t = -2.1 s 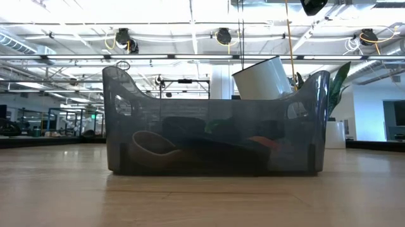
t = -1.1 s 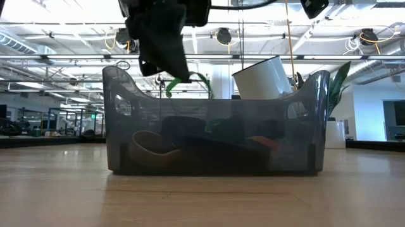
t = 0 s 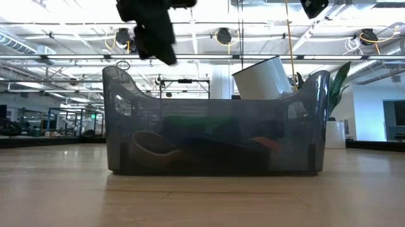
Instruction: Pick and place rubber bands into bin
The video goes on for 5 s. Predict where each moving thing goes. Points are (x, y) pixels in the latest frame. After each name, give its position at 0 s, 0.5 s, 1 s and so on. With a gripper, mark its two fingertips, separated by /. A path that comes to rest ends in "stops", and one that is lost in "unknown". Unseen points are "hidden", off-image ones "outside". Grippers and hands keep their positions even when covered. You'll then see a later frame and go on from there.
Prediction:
red rubber band: hidden hidden hidden hidden hidden hidden hidden hidden (137, 53) hidden (172, 1)
robot's left gripper: (176, 65)/(174, 46) (147, 43)/(146, 29) (124, 69)/(125, 65) (124, 98)/(129, 97) (131, 128)/(137, 128) (128, 146)/(133, 148) (132, 147)/(133, 147) (135, 138)/(135, 138) (147, 28)/(147, 27) outside outside
robot's right gripper: outside outside outside/(271, 0) outside/(265, 9) outside/(264, 13) outside/(264, 13) outside/(264, 13) outside/(264, 13) outside/(264, 13) outside/(264, 13) outside/(265, 17)

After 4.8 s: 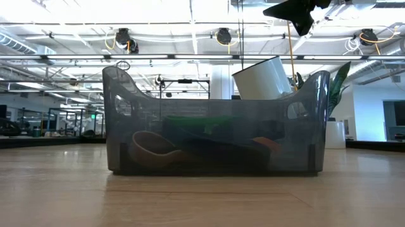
red rubber band: hidden (170, 40) (168, 105) (161, 127) (158, 136) stops
robot's left gripper: outside (174, 43)/(174, 43) (172, 103)/(172, 102) (175, 104)/(172, 99) (181, 26)/(176, 1) outside (170, 48)/(177, 42) (181, 105)/(190, 104) (187, 135)/(196, 134) (191, 137)/(201, 136) (191, 137)/(201, 136)
robot's right gripper: outside/(264, 14) (270, 5)/(268, 23) (278, 25)/(274, 41) (275, 16)/(271, 34) (274, 14)/(271, 33) (271, 3)/(267, 23) outside/(263, 10) stops

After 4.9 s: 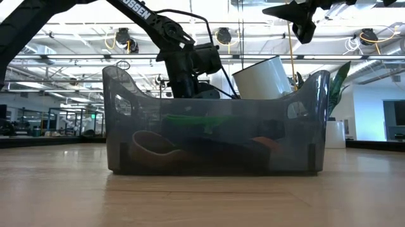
blue rubber band: hidden hidden hidden hidden (201, 52) (216, 19) (225, 70) (232, 113) (230, 116) (226, 119) (224, 122)
robot's left gripper: (191, 137)/(201, 136) (186, 144)/(196, 144) (190, 147)/(191, 147) (191, 140)/(191, 139) (196, 41)/(197, 40) outside (234, 0)/outside (235, 103)/(236, 101) (225, 106)/(227, 103) (220, 111)/(229, 97) (215, 62)/(223, 41)
robot's right gripper: outside/(263, 12) outside/(263, 12) outside/(263, 12) outside/(263, 12) outside/(266, 3) outside outside outside outside outside outside

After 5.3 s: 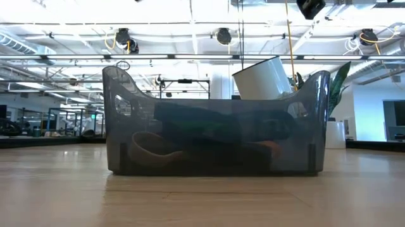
robot's left gripper: (187, 0)/outside outside (92, 2)/outside (86, 28)/(78, 13) (93, 46)/(86, 32) (97, 64)/(92, 52) stops
robot's right gripper: outside outside outside outside outside outside/(333, 15) (361, 27)/(335, 43) (361, 32)/(335, 48) stops

